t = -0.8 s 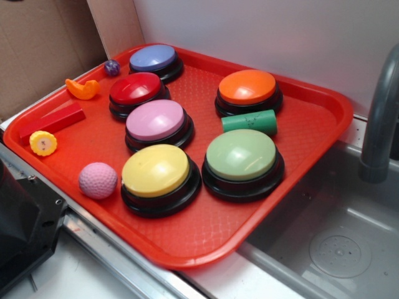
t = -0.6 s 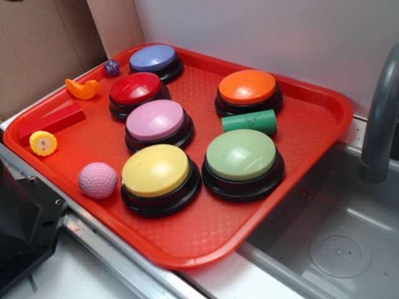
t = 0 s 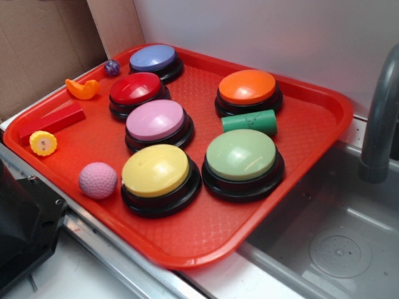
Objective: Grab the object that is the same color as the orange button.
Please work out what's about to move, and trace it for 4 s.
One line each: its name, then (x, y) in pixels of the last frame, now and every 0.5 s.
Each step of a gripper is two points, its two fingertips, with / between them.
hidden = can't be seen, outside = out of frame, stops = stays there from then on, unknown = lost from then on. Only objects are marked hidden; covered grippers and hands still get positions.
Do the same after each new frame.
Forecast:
orange toy duck: (83, 90) (83, 90) (83, 90) (83, 90) (84, 89) (89, 86) (87, 82) (84, 63) (82, 51)
robot's right gripper: (14, 0)/(58, 1) (47, 23)/(97, 16) (59, 56)/(102, 43) (63, 82)/(100, 66) (70, 102)/(104, 88) (84, 99)/(103, 89) (85, 90)/(104, 84) (97, 48)/(118, 45) (90, 71)/(107, 75)

